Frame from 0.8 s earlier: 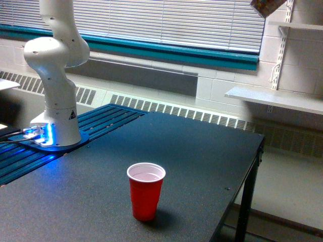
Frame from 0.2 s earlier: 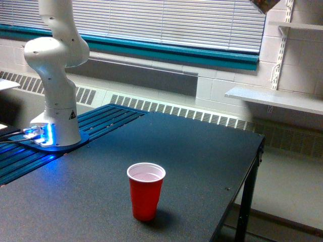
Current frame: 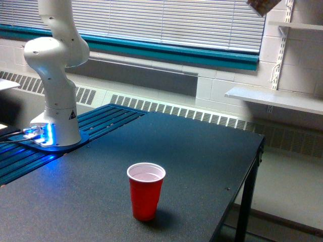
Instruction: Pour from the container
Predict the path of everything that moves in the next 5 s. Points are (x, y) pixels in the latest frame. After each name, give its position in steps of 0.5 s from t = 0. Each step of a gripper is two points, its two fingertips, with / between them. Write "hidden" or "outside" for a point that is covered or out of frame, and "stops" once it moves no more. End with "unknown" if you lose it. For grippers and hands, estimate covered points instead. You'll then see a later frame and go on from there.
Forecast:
clear plastic container: (268, 1) (259, 13) (221, 44) (190, 70) (160, 95) (133, 118) (125, 129) (121, 137) stops
brown almonds: (263, 5) (249, 24) (212, 56) (181, 80) (150, 103) (123, 124) (115, 134) (112, 140) (116, 142) (118, 142) (121, 145)
gripper: outside (253, 20)/(254, 21) (215, 54)/(216, 55) (171, 87)/(172, 87) (141, 108)/(143, 108) (130, 123)/(132, 123) (121, 132)/(123, 132) (117, 141)/(119, 141) (120, 142)/(122, 142) (121, 140)/(122, 141) (119, 139)/(120, 140)

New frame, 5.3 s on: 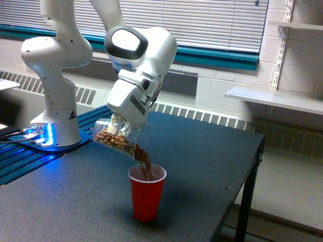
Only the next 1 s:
brown almonds: (124, 147) (131, 156) (145, 187)

